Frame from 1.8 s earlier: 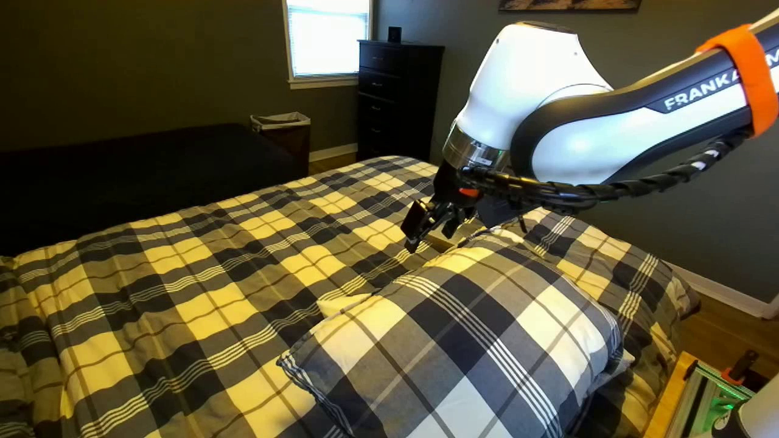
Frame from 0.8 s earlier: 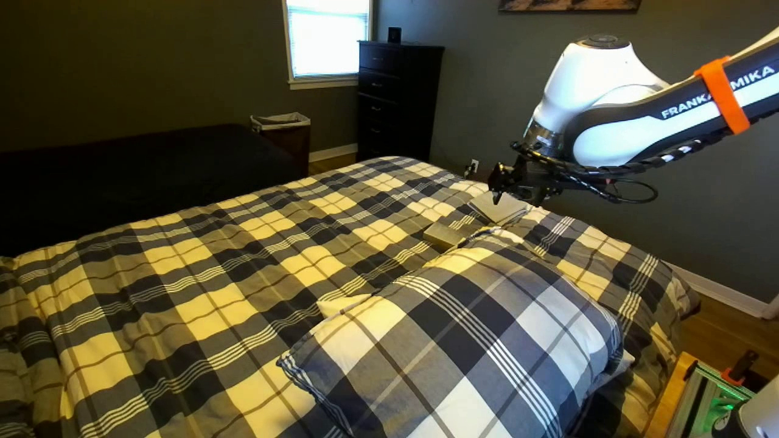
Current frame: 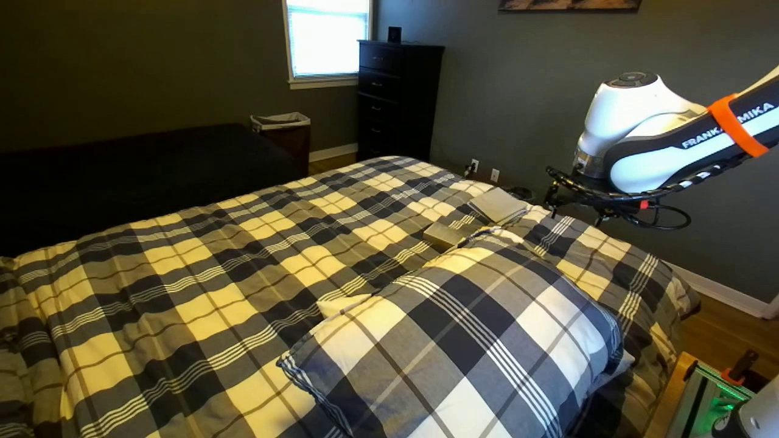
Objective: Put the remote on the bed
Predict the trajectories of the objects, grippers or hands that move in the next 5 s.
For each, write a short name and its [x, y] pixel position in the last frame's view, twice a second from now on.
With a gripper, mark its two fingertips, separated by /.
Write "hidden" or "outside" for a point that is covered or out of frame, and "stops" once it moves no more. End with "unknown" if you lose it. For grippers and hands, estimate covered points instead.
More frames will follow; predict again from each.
gripper: [595, 223]/[555, 216] [597, 223]/[557, 214] [613, 233]/[574, 224] [621, 242]/[581, 234] [619, 258]/[582, 247] [609, 276]/[574, 263] [595, 289]/[563, 275] [570, 292]/[541, 276] [560, 299]/[532, 283] [554, 300]/[525, 283] [545, 302]/[527, 292]

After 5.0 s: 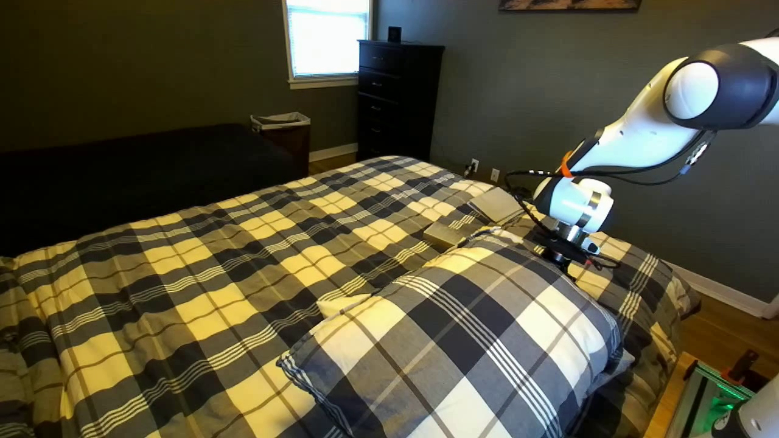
black remote: hidden hidden hidden [552, 266] [561, 262] [571, 260] [578, 264] [577, 278] [575, 288] stops
gripper: [545, 302]/[527, 292] [546, 301]/[529, 292] [558, 283]/[542, 273] [565, 271]/[551, 261] [573, 268]/[561, 257] [584, 267]/[575, 256] [591, 270]/[584, 260] [595, 275]/[586, 262] [598, 267]/[582, 250] [603, 243]/[578, 229] [604, 231]/[572, 220]

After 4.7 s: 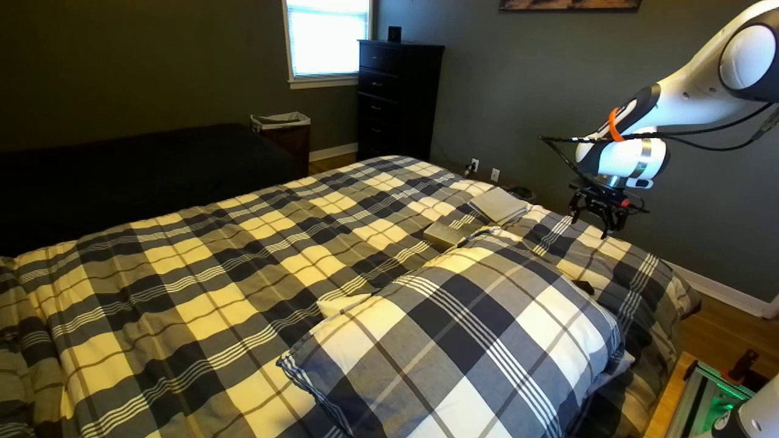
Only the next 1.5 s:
gripper: [603, 238]/[575, 224] [606, 228]/[573, 219] [615, 223]/[580, 220] [621, 217]/[585, 216]

